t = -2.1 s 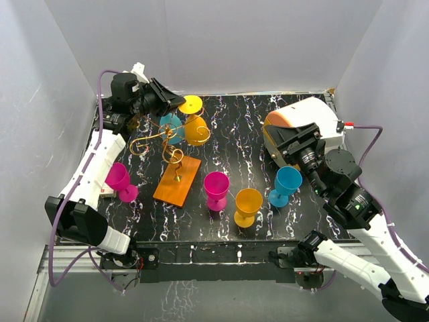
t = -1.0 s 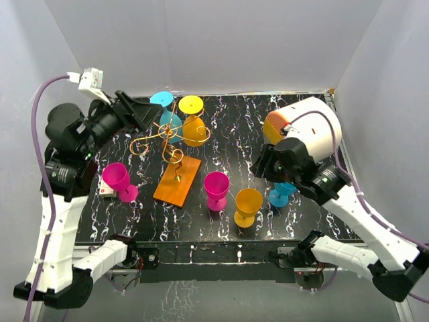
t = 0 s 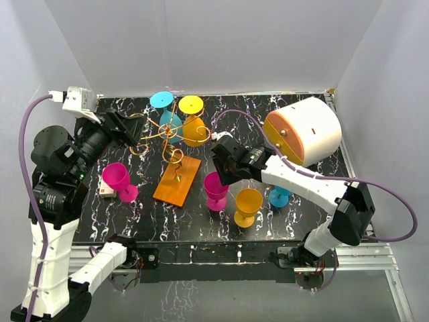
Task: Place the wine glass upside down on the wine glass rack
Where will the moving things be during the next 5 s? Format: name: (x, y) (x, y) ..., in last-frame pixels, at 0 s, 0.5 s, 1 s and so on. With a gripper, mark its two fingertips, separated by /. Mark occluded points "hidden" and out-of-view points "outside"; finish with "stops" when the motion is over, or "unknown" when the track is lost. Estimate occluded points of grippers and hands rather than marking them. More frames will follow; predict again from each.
pink wine glass: (217, 190) (220, 173) (244, 142) (252, 114) (228, 94) (216, 89) (214, 88) (209, 89) (204, 91) (204, 97) (206, 109)
robot's left gripper: (125, 113)/(145, 115) (121, 111)/(147, 115) (132, 101)/(156, 105) (144, 100)/(158, 94) (158, 99)/(155, 88) (179, 93)/(174, 83) (194, 81)/(190, 74) (190, 68)/(188, 66) (187, 66)/(186, 66) (187, 68)/(187, 68) (203, 89)/(203, 89)
robot's right gripper: (222, 181)/(228, 178) (228, 167)/(230, 166) (258, 144)/(261, 144) (287, 114)/(288, 115) (252, 100)/(254, 100) (235, 96)/(237, 96) (236, 94)/(237, 94) (230, 96)/(231, 96) (222, 100)/(224, 100) (231, 111)/(240, 109) (255, 109)/(265, 108)

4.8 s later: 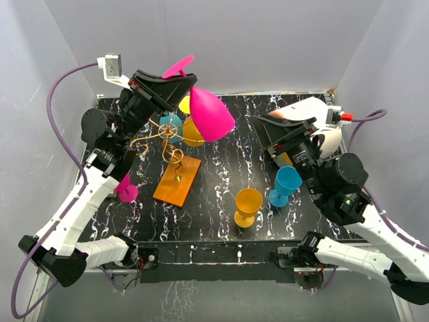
pink wine glass: (204, 105) (208, 117) (209, 126) (209, 132) (212, 139) (224, 136) (238, 132) (231, 132) (220, 134) (211, 134) (203, 134)
robot's left gripper: (195, 76)/(195, 76) (213, 105)/(213, 106) (215, 114)/(215, 116) (218, 123)/(218, 124) (221, 130)/(221, 131) (221, 127)/(220, 138) (212, 124)/(213, 133) (204, 126)/(208, 125) (175, 132)/(182, 136) (167, 137)/(177, 141) (165, 138)/(176, 142)
robot's right gripper: (251, 115)/(261, 114) (254, 93)/(259, 100) (227, 108)/(228, 118) (228, 114)/(229, 123) (226, 121)/(227, 124) (227, 125)/(227, 128) (249, 122)/(250, 124) (243, 130)/(244, 131) (226, 126)/(227, 128) (215, 124)/(216, 126) (205, 124)/(206, 126)

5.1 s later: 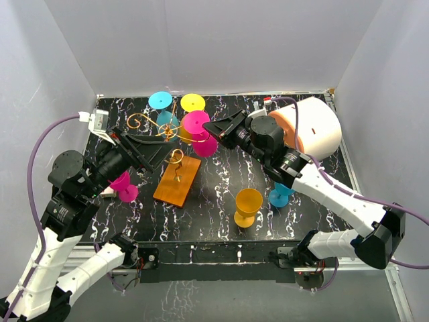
pink wine glass: (201, 134) (198, 136) (200, 140) (208, 140) (209, 139) (207, 141) stops
yellow wine glass: (247, 207) (247, 207) (247, 207) (247, 207) (247, 207) (247, 207) (247, 207) (247, 207) (247, 207) (246, 205) (251, 179)
robot's left gripper: (164, 138)/(175, 142) (162, 137)/(174, 141) (160, 137)/(172, 140) (159, 137)/(171, 140) (159, 138)/(171, 141) (158, 138)/(171, 141) (150, 142)/(169, 148) (143, 144)/(166, 153) (138, 143)/(161, 154) (135, 142)/(158, 153) (132, 141)/(155, 152)
robot's right gripper: (205, 124)/(206, 125) (202, 127)/(203, 128) (207, 129)/(208, 131) (215, 130)/(216, 132) (216, 124)/(217, 126) (217, 118)/(223, 127) (233, 129)/(245, 134) (257, 177)/(273, 176) (256, 199)/(269, 196) (257, 197)/(260, 196) (263, 180)/(265, 180)

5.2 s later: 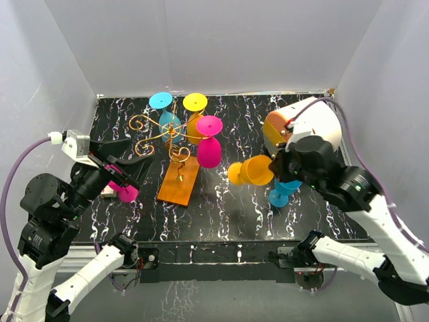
yellow wine glass: (253, 171) (272, 124) (257, 106) (249, 109) (245, 112) (241, 112) (237, 116) (239, 125) (239, 142) (237, 157) (237, 158)
robot's left gripper: (133, 140)/(156, 152) (160, 128)/(176, 140) (195, 117)/(199, 116) (213, 110)/(212, 103) (223, 103)/(222, 95) (226, 92)/(225, 89) (227, 86)/(227, 85) (232, 89)/(233, 89) (246, 131)/(247, 132) (247, 150)/(247, 152) (246, 150)/(246, 151)
robot's right gripper: (270, 166)/(272, 165) (298, 127)/(301, 127) (281, 112)/(282, 112) (271, 116)/(273, 116) (268, 121)/(269, 121) (261, 125)/(262, 124) (261, 129)/(264, 127) (281, 136)/(288, 136) (290, 133)/(294, 136) (255, 147)/(257, 151) (256, 150)/(255, 153)

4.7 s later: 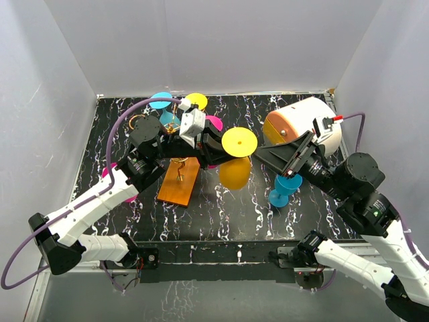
yellow wine glass: (237, 158) (237, 157) (235, 164) (234, 168) (234, 169) (232, 171) (223, 169) (220, 164) (211, 158) (197, 154) (189, 152)
robot's left gripper: (247, 151)/(247, 153) (246, 150)/(246, 151) (246, 158)/(246, 159) (237, 159)/(238, 171) (223, 163)/(226, 169) (219, 158)/(223, 157) (215, 158)/(218, 157) (217, 157)/(217, 157) (209, 149)/(209, 149) (190, 142)/(190, 142) (184, 140)/(184, 140)
robot's right gripper: (253, 149)/(254, 153) (256, 148)/(255, 150) (245, 146)/(245, 148) (242, 155)/(242, 156) (242, 159)/(242, 160) (238, 162)/(238, 163) (229, 158)/(229, 159) (226, 157)/(226, 158) (229, 149)/(233, 156) (247, 144)/(252, 151) (250, 142)/(255, 149)

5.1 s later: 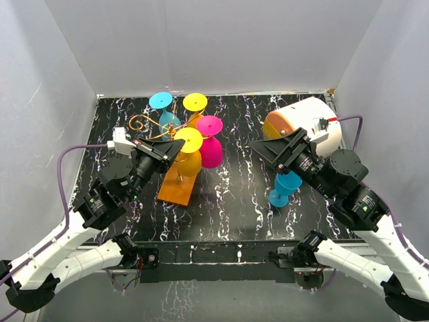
yellow wine glass: (188, 152) (180, 151) (180, 155) (180, 159) (181, 164) (181, 158) (179, 160) (181, 162) (183, 163) (186, 164) (188, 164)
robot's left gripper: (183, 140)/(183, 139) (175, 139)/(176, 139) (166, 145)/(166, 144) (171, 151)/(171, 151) (178, 153)/(178, 152) (179, 146)/(179, 145) (176, 145)/(178, 143) (169, 143)/(174, 138) (162, 139)/(170, 135) (154, 137)/(168, 138) (146, 142)/(161, 146)
robot's right gripper: (250, 142)/(255, 149) (250, 142)/(255, 149) (250, 142)/(255, 149) (250, 143)/(255, 150) (250, 145)/(255, 152) (252, 146)/(257, 153) (252, 146)/(257, 153) (251, 146)/(257, 153) (253, 149)/(262, 156) (270, 166)/(287, 171) (275, 176)/(287, 178)

